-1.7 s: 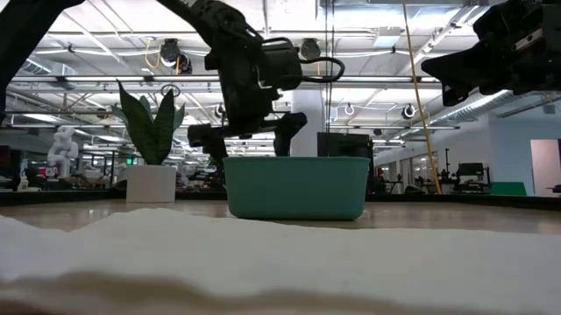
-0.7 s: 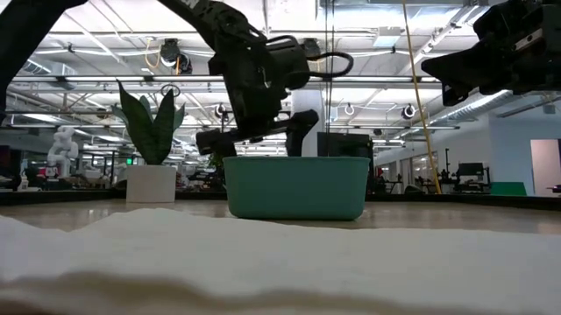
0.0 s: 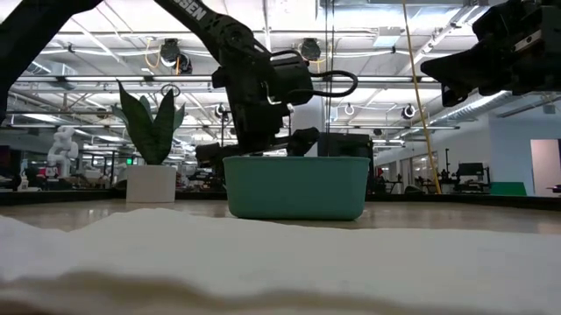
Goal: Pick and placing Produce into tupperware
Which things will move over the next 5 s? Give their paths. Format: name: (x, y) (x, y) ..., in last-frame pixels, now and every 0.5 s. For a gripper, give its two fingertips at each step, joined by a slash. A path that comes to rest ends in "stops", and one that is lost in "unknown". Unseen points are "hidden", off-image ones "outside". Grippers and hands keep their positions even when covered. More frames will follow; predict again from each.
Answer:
red strawberry: hidden hidden hidden hidden hidden hidden (286, 138) (292, 87) (299, 52) (308, 40) (316, 28)
robot's left gripper: (298, 198)/(248, 210) (297, 199)/(248, 210) (285, 202)/(259, 208) (281, 203)/(262, 207) (280, 203)/(262, 207) (286, 182)/(269, 186) (296, 136)/(279, 139) (305, 78)/(290, 76) (304, 50)/(288, 46) (319, 36)/(309, 26) (332, 21)/(328, 5)

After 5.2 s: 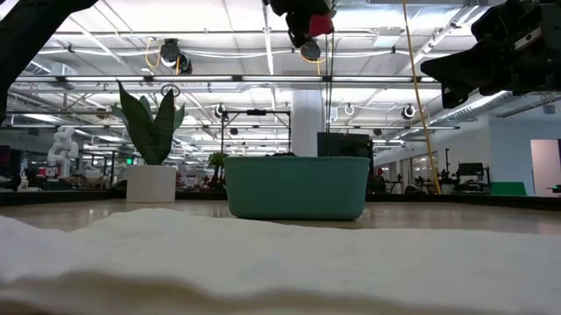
red strawberry: (320, 24) (317, 50) (314, 76) (299, 128) (295, 148) (296, 150) (297, 150) (294, 159) hidden hidden hidden
robot's left gripper: (329, 27)/(325, 11) (332, 14)/outside (325, 69)/(318, 54) (311, 136)/(304, 124) (308, 151)/(297, 141) (310, 142)/(295, 131) (314, 143)/(307, 129) (302, 167)/(294, 157) (299, 176)/(290, 168) (296, 189)/(286, 182) (294, 194)/(285, 189)

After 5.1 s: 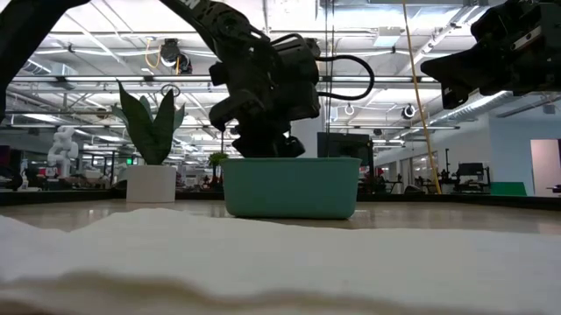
green tupperware container: (290, 188) (288, 188) (288, 188) (288, 188) (282, 188) (282, 188) (278, 188) stops
robot's left gripper: (292, 195)/(282, 191) (292, 196)/(281, 194) (291, 197)/(281, 194) (292, 196)/(285, 192) (288, 200)/(281, 198) (288, 200)/(281, 198) (287, 203)/(278, 200) (288, 204)/(276, 200) (288, 188)/(276, 182) (280, 168)/(268, 161) (279, 136)/(272, 131)

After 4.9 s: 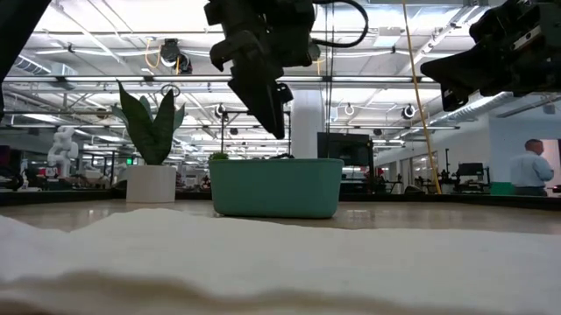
robot's left gripper: (282, 138)/(273, 132) (255, 132)/(253, 131) (244, 139)/(243, 138) (257, 106)/(256, 106) (245, 92)/(245, 92) (226, 124)/(226, 124) (212, 152)/(212, 152) (209, 156)/(209, 156) (205, 164)/(205, 164) (206, 166)/(206, 166) (209, 166)/(209, 166)
robot's right gripper: (425, 89)/(425, 89) (425, 89)/(425, 89) (425, 89)/(425, 89) (427, 88)/(427, 88) (426, 87)/(426, 87) (417, 97)/(417, 97) (400, 106)/(400, 106) (378, 120)/(378, 120) (378, 150)/(378, 150) (362, 164)/(362, 164) (364, 169)/(364, 169)

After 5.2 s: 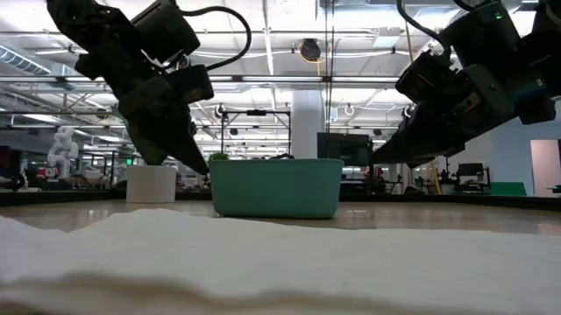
green tupperware container: (275, 188) (282, 188) (294, 188) stops
robot's left gripper: (211, 171)/(211, 171) (223, 177)/(223, 177) (224, 168)/(224, 168) (225, 167)/(225, 167) (222, 168)/(222, 168) (226, 162)/(226, 162) (223, 165)/(223, 165) (219, 139)/(219, 139) (220, 77)/(220, 77) (193, 19)/(193, 19) (171, 16)/(171, 16)
robot's right gripper: (365, 171)/(365, 171) (365, 174)/(365, 174) (365, 175)/(365, 175) (365, 175)/(365, 175) (363, 176)/(363, 176) (363, 177)/(363, 177) (362, 177)/(362, 177) (363, 158)/(363, 158) (361, 125)/(361, 125) (378, 95)/(378, 95) (388, 80)/(388, 80)

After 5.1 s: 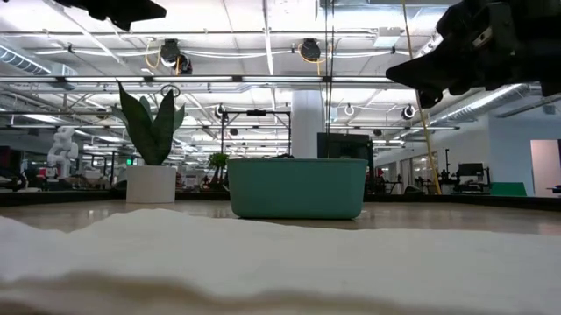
robot's left gripper: (167, 13)/(167, 13) outside (148, 22)/(148, 22) (129, 29)/(129, 29) (130, 39)/(130, 39) (135, 59)/(135, 59) (140, 76)/(140, 76) (140, 84)/(140, 84) (139, 90)/(139, 90) (139, 79)/(139, 79) (138, 76)/(138, 76)
robot's right gripper: (386, 81)/(386, 81) (390, 65)/(390, 65) (395, 58)/(395, 58) (404, 54)/(404, 54) (405, 53)/(405, 53) (419, 50)/(419, 50) (425, 52)/(425, 52) (427, 63)/(427, 63) (428, 64)/(428, 64) (436, 60)/(436, 60) (446, 56)/(446, 56)

